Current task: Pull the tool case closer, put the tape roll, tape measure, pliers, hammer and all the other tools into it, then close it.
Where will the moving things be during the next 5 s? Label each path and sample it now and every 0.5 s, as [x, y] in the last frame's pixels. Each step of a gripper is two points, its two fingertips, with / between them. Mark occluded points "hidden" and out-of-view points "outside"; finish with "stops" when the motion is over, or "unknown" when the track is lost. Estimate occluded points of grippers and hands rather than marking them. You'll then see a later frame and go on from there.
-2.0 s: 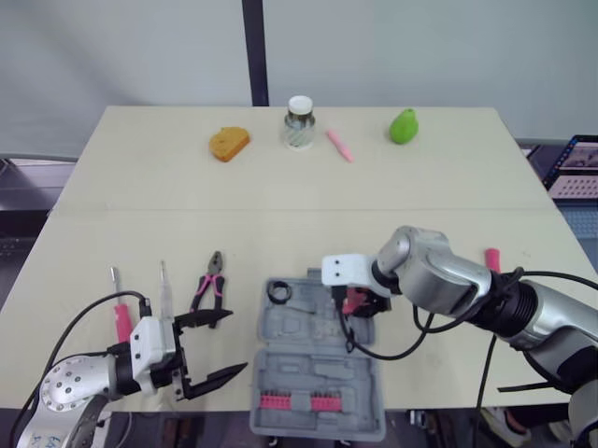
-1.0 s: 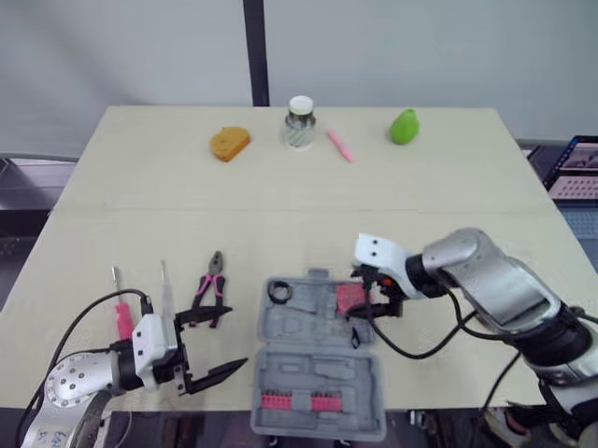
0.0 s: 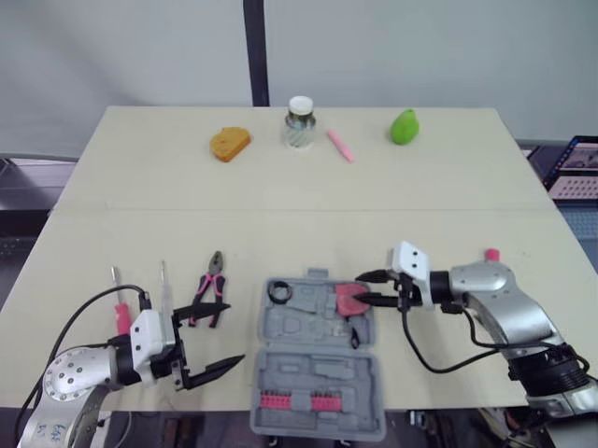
left gripper: [231, 306]/[246, 355] [223, 303]/[240, 352] [220, 302]/[238, 351] [220, 301]/[238, 349] [220, 301]/[237, 349] [227, 298]/[242, 347] [220, 317]/[235, 365] [204, 353]/[221, 401] [207, 343]/[229, 387] [173, 334]/[208, 356] [166, 316]/[205, 322]
right gripper: [354, 278]/[351, 297] [353, 285]/[350, 303] [350, 289]/[348, 307] [348, 290]/[345, 308] [347, 291]/[344, 309] [353, 287]/[350, 306] [387, 326]/[383, 346] [412, 376]/[407, 396] [415, 362]/[405, 399] [410, 334]/[401, 384] [408, 320]/[398, 373]

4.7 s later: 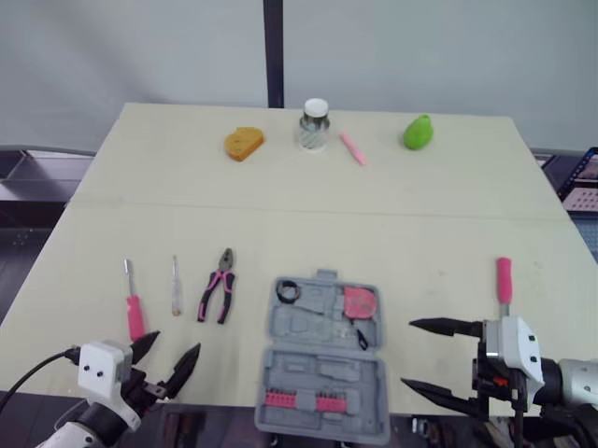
pink and black pliers: [220, 286] [221, 285] [222, 285] [222, 285] [222, 285] [221, 283] [220, 271] [240, 255] [264, 270] [300, 285] [309, 288]
left gripper: [160, 330]/[200, 343] [170, 307]/[208, 307] [182, 286]/[219, 277] [203, 279]/[235, 275] [213, 282]/[240, 280] [215, 280]/[235, 277] [216, 264]/[234, 264] [242, 245]/[257, 257] [269, 255]/[277, 277] [303, 269]/[308, 296] [312, 272]/[316, 300]
right gripper: [408, 323]/[400, 378] [408, 317]/[397, 370] [408, 312]/[395, 364] [412, 311]/[396, 361] [414, 306]/[397, 355] [415, 304]/[395, 352] [416, 298]/[395, 346] [410, 281]/[393, 330] [384, 268]/[372, 318] [352, 265]/[341, 310] [342, 270]/[333, 307]

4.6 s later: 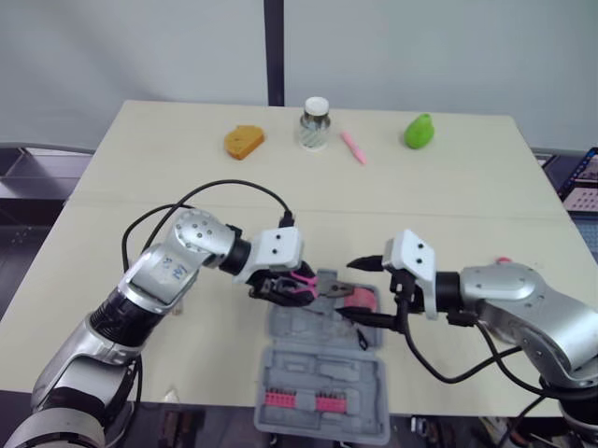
pink and black pliers: [307, 287] [309, 288] [311, 289] [312, 289] [309, 290] [319, 291] [330, 299] [335, 313] [325, 315] [315, 317] [307, 319]
left gripper: [310, 272]/[315, 299] [313, 273]/[317, 300] [316, 273]/[319, 301] [319, 274]/[320, 302] [317, 254]/[320, 293] [270, 245]/[275, 291] [232, 263]/[239, 313] [218, 288]/[227, 343] [222, 289]/[231, 344] [227, 290]/[234, 345] [231, 292]/[237, 346]
right gripper: [346, 265]/[335, 309] [341, 271]/[332, 307] [336, 277]/[330, 305] [331, 283]/[327, 302] [331, 284]/[327, 305] [344, 284]/[339, 305] [355, 290]/[351, 311] [360, 301]/[356, 323] [349, 304]/[346, 324] [339, 306]/[336, 325] [331, 308]/[328, 326]

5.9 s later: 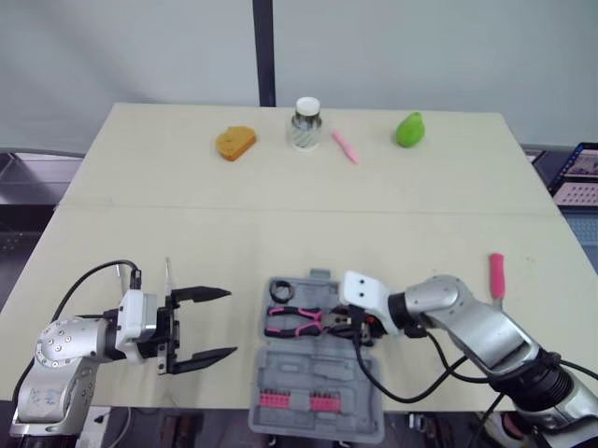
left gripper: [232, 293]/[237, 348] [232, 292]/[239, 346] [233, 290]/[240, 344] [233, 288]/[240, 342] [233, 287]/[241, 341] [234, 286]/[242, 340] [234, 284]/[244, 336] [225, 292]/[238, 338] [211, 308]/[226, 352] [212, 336]/[219, 358] [229, 346]/[230, 353]
right gripper: [329, 312]/[326, 330] [321, 313]/[319, 327] [313, 315]/[312, 323] [305, 320]/[306, 326] [300, 326]/[302, 332] [299, 329]/[300, 335] [301, 329]/[301, 336] [353, 327]/[351, 338] [399, 342]/[390, 371] [411, 354]/[404, 374] [402, 354]/[401, 360]

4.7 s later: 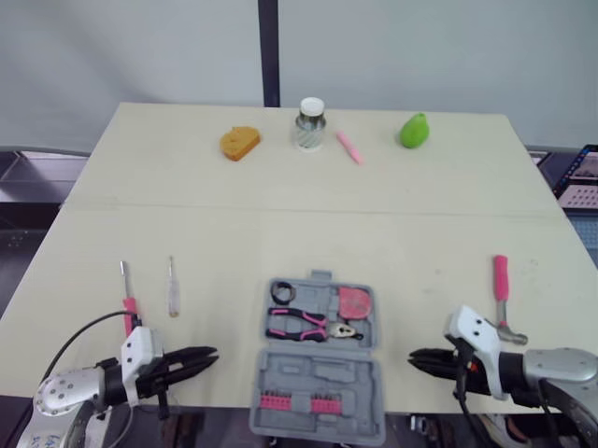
pink tape measure: [353, 302] [353, 302] [353, 302] [355, 302] [354, 298] [353, 291] [352, 285] [353, 283] [353, 278] [352, 275] [352, 272]
pink and black pliers: [308, 327] [308, 327] [308, 327] [310, 325] [310, 323] [310, 315] [310, 309] [311, 305] [312, 301] [312, 298] [312, 295]
grey tool case: [318, 359] [318, 359] [318, 359] [319, 359] [321, 354] [322, 345] [321, 338] [321, 334] [320, 329] [320, 325] [320, 322]
left gripper: [217, 349]/[219, 357] [236, 344]/[238, 350] [256, 339]/[258, 343] [265, 339]/[267, 343] [270, 339]/[271, 342] [273, 333]/[274, 337] [273, 326]/[274, 329] [273, 320]/[274, 324] [274, 315]/[275, 319] [274, 313]/[275, 317] [275, 310]/[275, 313]
right gripper: [409, 355]/[407, 361] [398, 354]/[397, 358] [386, 353]/[386, 356] [378, 352]/[378, 355] [371, 347]/[371, 350] [369, 338]/[369, 341] [367, 330]/[367, 333] [366, 328]/[366, 330] [366, 322]/[366, 325] [366, 318]/[366, 321] [366, 315]/[366, 318]

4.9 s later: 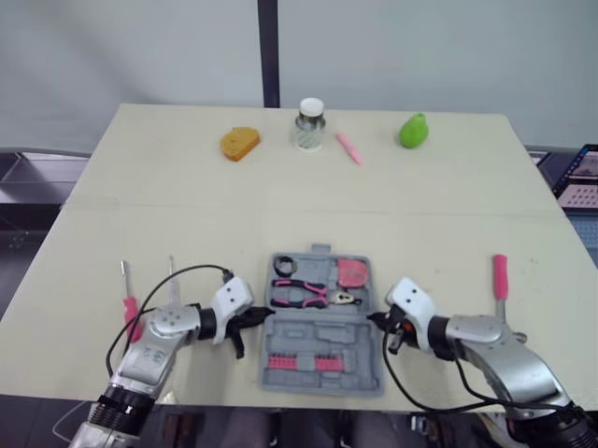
left gripper: [275, 310]/[276, 314] [274, 308]/[275, 312] [273, 306]/[274, 310] [273, 304]/[274, 308] [272, 303]/[273, 307] [256, 301]/[257, 305] [240, 300]/[241, 303] [196, 334]/[197, 338] [187, 331]/[202, 355] [180, 322]/[208, 350] [167, 303]/[206, 315]
right gripper: [366, 315]/[366, 318] [365, 313]/[365, 316] [363, 311]/[363, 314] [363, 309]/[363, 312] [363, 308]/[363, 311] [375, 314]/[375, 317] [388, 320]/[388, 324] [409, 356]/[408, 358] [415, 343]/[404, 368] [417, 325]/[401, 367] [409, 310]/[397, 360]

